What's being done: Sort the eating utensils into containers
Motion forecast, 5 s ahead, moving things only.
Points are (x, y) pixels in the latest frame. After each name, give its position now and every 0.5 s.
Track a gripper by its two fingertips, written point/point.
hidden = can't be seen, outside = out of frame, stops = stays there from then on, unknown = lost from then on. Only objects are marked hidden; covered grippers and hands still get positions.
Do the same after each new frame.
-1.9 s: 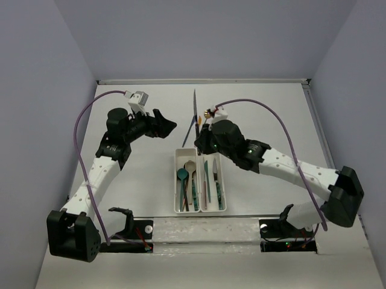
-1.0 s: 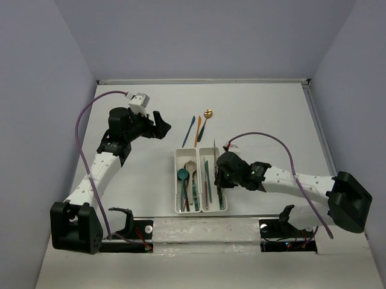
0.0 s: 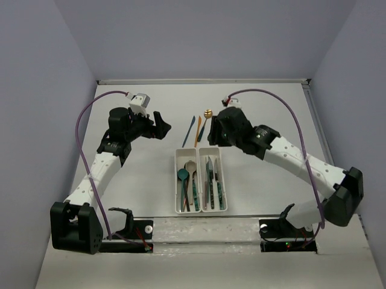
gold spoon with dark green handle: (204, 125) (206, 125) (207, 125) (210, 125) (233, 119) (218, 123) (189, 173) (187, 184) stops
orange plastic knife: (198, 131) (198, 131) (198, 131) (198, 131) (198, 131) (198, 131) (198, 131) (198, 131) (198, 131) (198, 131) (206, 129)
right gripper: (209, 143)/(213, 118) (208, 136)/(212, 120) (206, 129)/(211, 123) (207, 125)/(212, 125) (230, 120)/(235, 121) (216, 131)/(221, 131) (188, 171)/(192, 170) (187, 163)/(190, 142) (194, 123)/(195, 104) (194, 135)/(202, 133) (204, 130)/(208, 130)

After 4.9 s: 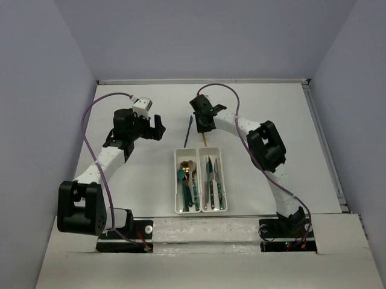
orange plastic knife: (203, 131) (228, 111) (212, 149) (210, 173) (209, 178) stops
blue plastic knife: (188, 131) (188, 131) (188, 131) (188, 131) (188, 131) (188, 131) (188, 131) (178, 124) (172, 100) (172, 95) (173, 98)
left gripper: (165, 128)/(157, 115) (165, 128)/(157, 115) (165, 128)/(157, 115) (168, 129)/(162, 114) (183, 130)/(188, 112) (191, 140)/(203, 122) (187, 134)/(192, 129) (176, 127)/(179, 123) (169, 105)/(171, 102) (169, 102)/(171, 98) (171, 105)/(173, 102)
right gripper: (200, 132)/(205, 132) (225, 117)/(230, 117) (212, 158)/(216, 157) (211, 176)/(215, 173) (215, 175)/(218, 155) (218, 176)/(220, 151) (218, 176)/(220, 151) (219, 176)/(220, 151) (204, 155)/(202, 139) (183, 140)/(174, 126) (174, 131)/(165, 117)

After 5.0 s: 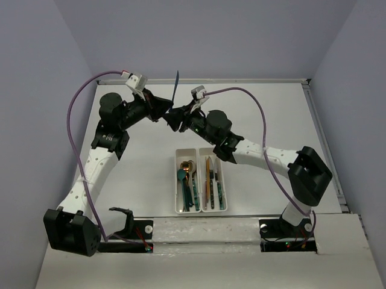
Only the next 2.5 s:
blue plastic knife: (173, 98) (198, 127) (212, 163) (215, 184) stops
left gripper: (171, 105)/(173, 102) (174, 116)/(163, 105) (172, 122)/(159, 108) (170, 124)/(158, 110) (167, 123)/(157, 110) (145, 140)/(141, 121)
right gripper: (174, 131)/(165, 117) (196, 147)/(196, 143) (210, 178)/(214, 177) (214, 188)/(217, 173) (228, 163)/(233, 138) (251, 148)/(260, 126)

